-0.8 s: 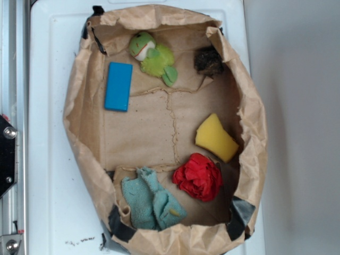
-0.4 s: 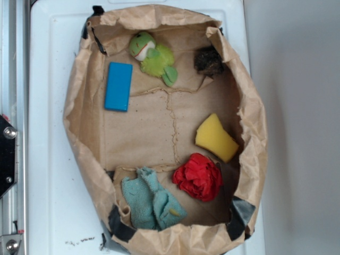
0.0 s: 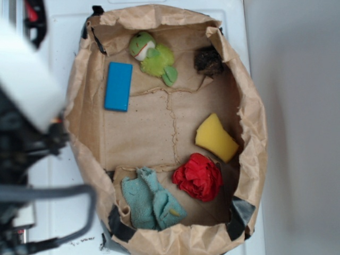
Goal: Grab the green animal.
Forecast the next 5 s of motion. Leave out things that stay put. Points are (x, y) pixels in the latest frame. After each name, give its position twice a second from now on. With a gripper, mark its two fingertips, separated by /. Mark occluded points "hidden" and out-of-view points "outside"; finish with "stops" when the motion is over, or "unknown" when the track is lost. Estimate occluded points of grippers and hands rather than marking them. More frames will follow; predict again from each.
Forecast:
robot's right gripper: (36, 112)/(38, 193) (149, 88)/(139, 150) (166, 78)/(161, 137) (168, 78)/(162, 138) (193, 71)/(171, 120) (185, 66)/(163, 109) (185, 65)/(164, 108) (196, 55)/(179, 96) (191, 53)/(173, 93) (190, 46)/(172, 85) (189, 48)/(175, 82)

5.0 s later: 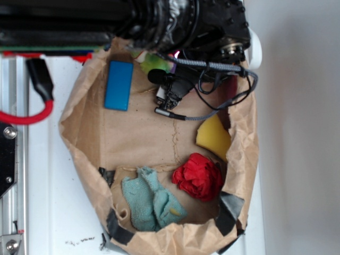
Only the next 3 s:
green plush animal: (152, 61) (154, 59) (154, 59) (141, 58) (125, 64) (111, 77) (110, 96)
robot's right gripper: (189, 48)/(175, 82) (188, 61)/(183, 76) (186, 66)/(182, 77) (180, 68)/(175, 80) (169, 79)/(162, 92) (173, 89)/(168, 106) (186, 120)/(188, 140)

